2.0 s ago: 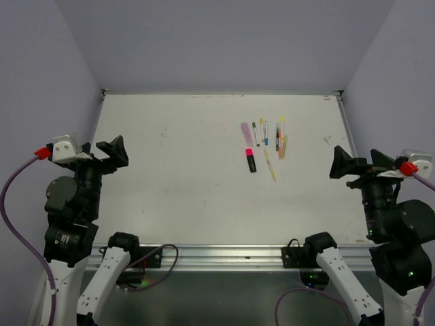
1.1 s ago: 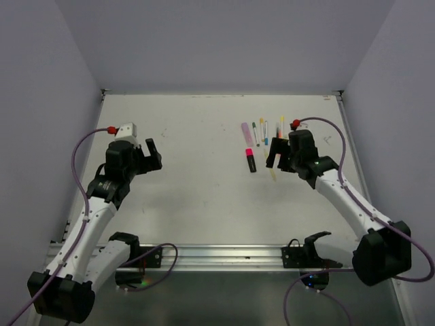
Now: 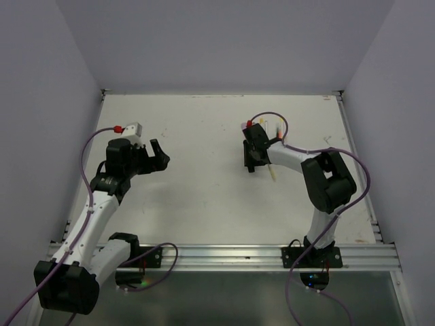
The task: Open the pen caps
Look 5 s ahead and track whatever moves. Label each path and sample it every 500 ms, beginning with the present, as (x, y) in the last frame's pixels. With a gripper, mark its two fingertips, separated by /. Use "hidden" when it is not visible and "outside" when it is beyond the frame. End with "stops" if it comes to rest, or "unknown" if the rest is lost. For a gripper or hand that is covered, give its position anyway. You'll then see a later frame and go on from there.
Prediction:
black highlighter body with pink tip: (250, 162) (233, 165) (226, 169) (224, 168) (220, 167) (215, 171) (211, 177) (210, 178) (210, 176) stops
pink highlighter cap: hidden (230, 155) hidden hidden (217, 153) (213, 159) (208, 164) (207, 166) (206, 163) (204, 158) (203, 151)
robot's left gripper: (147, 161)/(169, 158) (184, 163)/(200, 161) (216, 156)/(227, 156) (219, 156)/(227, 155) (222, 154)/(225, 154) (212, 159)/(214, 160) (216, 165)/(217, 167) (213, 164)/(214, 167) (214, 161)/(215, 163) (209, 158)/(210, 159) (209, 153)/(209, 154)
robot's right gripper: (247, 164)/(253, 164) (231, 169)/(236, 168) (223, 173)/(228, 170) (222, 172)/(227, 170) (218, 174)/(225, 169) (210, 189)/(217, 179) (205, 183)/(207, 180) (203, 186)/(204, 184) (206, 184)/(206, 182) (202, 182)/(203, 180) (201, 179)/(201, 177)

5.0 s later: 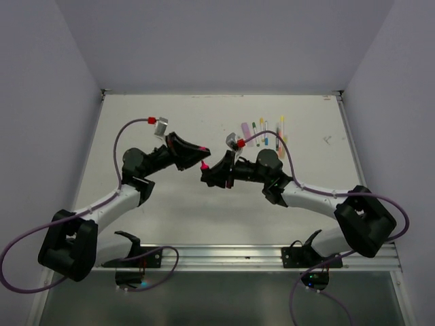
black highlighter body with pink tip: (207, 174) (215, 213) (217, 187) (217, 180) stops
pink highlighter cap: (203, 150) (174, 105) hidden (173, 167) stops
lilac highlighter body: (247, 136) (247, 136) (247, 136) (247, 136) (247, 136) (247, 136) (247, 136) (247, 136) (234, 140) (214, 148) (210, 160)
lilac highlighter cap: (245, 127) (245, 127) (245, 127) (245, 127) (245, 127) (245, 127) hidden hidden hidden (210, 138) (206, 149)
robot's left gripper: (208, 148)/(209, 150) (182, 100)/(184, 102) (177, 143)/(180, 142) (172, 168)/(175, 168) (171, 167)/(176, 166) (161, 166)/(182, 162) (139, 138)/(163, 133) (132, 150)/(157, 146) (140, 147)/(164, 144) (167, 138)/(185, 137) (193, 143)/(206, 145)
robot's right gripper: (201, 182)/(201, 180) (211, 219)/(212, 218) (214, 190)/(216, 189) (215, 182)/(217, 182) (216, 181)/(222, 180) (213, 172)/(235, 169) (237, 132)/(254, 131) (243, 140)/(254, 139) (243, 145)/(246, 144) (216, 156)/(219, 155) (209, 167)/(213, 165)

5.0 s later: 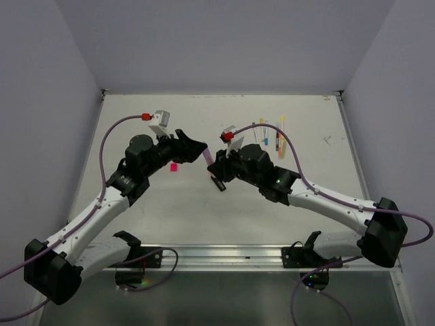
lilac highlighter body: (210, 161) (208, 161) (204, 159) (203, 164) (204, 167) (205, 167) (206, 171) (213, 205) (227, 175) hidden hidden
lilac highlighter cap: (205, 150) (203, 149) (201, 147) (200, 150) (200, 155) (201, 154) (201, 152) (186, 123) (179, 121) hidden (156, 167)
robot's left gripper: (194, 143)/(206, 145) (202, 147)/(208, 147) (203, 146)/(205, 146) (205, 149)/(206, 151) (207, 154)/(207, 157) (208, 153)/(209, 156) (209, 152)/(209, 155) (196, 120)/(197, 124) (185, 120)/(187, 121) (155, 161)/(159, 161) (155, 169)/(159, 169)
robot's right gripper: (209, 167)/(213, 164) (207, 167)/(210, 164) (200, 173)/(213, 163) (202, 180)/(211, 164) (201, 181)/(204, 172) (199, 181)/(199, 178) (199, 183)/(199, 181) (208, 215)/(208, 213) (223, 187)/(225, 186) (228, 179)/(230, 178) (229, 184)/(231, 183)

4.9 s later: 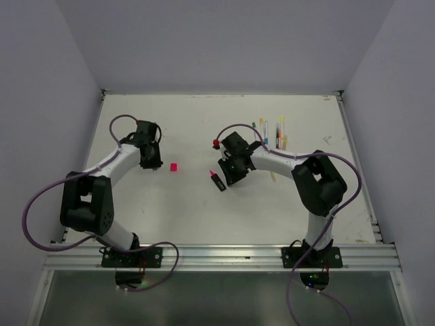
white pen body with green end: (256, 135) (256, 135) (256, 135) (256, 135) (256, 135) (253, 135) (236, 148) (209, 152) (203, 159) (202, 160) (202, 162)
green pen cap: (254, 125) hidden hidden hidden hidden hidden hidden (204, 134) hidden hidden hidden
robot's left gripper: (154, 167)/(158, 166) (158, 170)/(162, 169) (158, 168)/(166, 167) (145, 150)/(168, 146) (136, 156)/(160, 153) (139, 154)/(162, 152) (158, 148)/(178, 147) (183, 143)/(199, 143) (193, 142)/(205, 141) (201, 142)/(203, 142) (201, 143)/(203, 143)
robot's right gripper: (229, 184)/(231, 182) (229, 185)/(232, 183) (225, 184)/(234, 179) (237, 145)/(254, 141) (251, 135)/(260, 134) (253, 137)/(254, 137) (236, 152)/(237, 152) (207, 156)/(209, 156) (203, 161)/(205, 160) (202, 161)/(204, 160) (197, 171)/(205, 163)

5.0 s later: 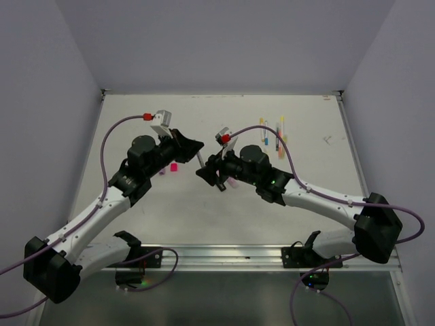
white pen body with green end: (202, 162) (203, 164) (203, 162) (204, 162) (216, 198) (235, 165) (237, 171) (237, 175) stops
robot's left gripper: (201, 143)/(203, 143) (204, 147)/(205, 147) (201, 144)/(203, 144) (203, 140)/(205, 140) (162, 83)/(164, 83) (151, 137)/(153, 137) (149, 164)/(151, 164) (151, 168)/(155, 168) (149, 167)/(157, 167) (130, 152)/(153, 147) (126, 155)/(150, 151)
robot's right gripper: (197, 171)/(205, 163) (197, 165)/(199, 163) (197, 164)/(199, 163) (199, 162)/(200, 161) (212, 199)/(213, 198) (233, 166)/(235, 165) (235, 173)/(236, 173) (233, 176)/(235, 175) (230, 174)/(240, 169) (259, 153)/(275, 153) (265, 166)/(278, 166)

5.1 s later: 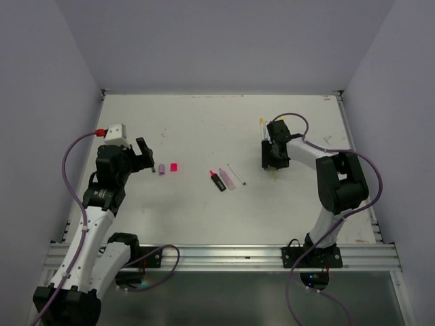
slim pale yellow pen body: (271, 166) (271, 165) (230, 159) (206, 168) (200, 170) (199, 170) (199, 170) (207, 176) (217, 183) (244, 159) (246, 158)
slim pale yellow pen cap: hidden hidden (224, 144) (199, 153) (192, 156) (192, 156) (192, 155) hidden hidden hidden hidden
robot's left gripper: (126, 155)/(151, 151) (138, 151)/(161, 150) (156, 148)/(173, 148) (179, 146)/(192, 147) (189, 147)/(194, 147) (194, 147)/(195, 147) (195, 146)/(196, 147) (193, 146)/(193, 145) (167, 102)/(168, 101) (146, 125)/(147, 125) (142, 153)/(143, 153)
robot's right gripper: (265, 167)/(277, 167) (270, 167)/(270, 167) (234, 163)/(234, 163) (204, 170)/(204, 170) (199, 171)/(199, 171) (196, 172)/(199, 170) (191, 174)/(195, 171) (194, 174)/(195, 173) (211, 198)/(212, 197) (242, 164)/(243, 164) (243, 171)/(244, 170)

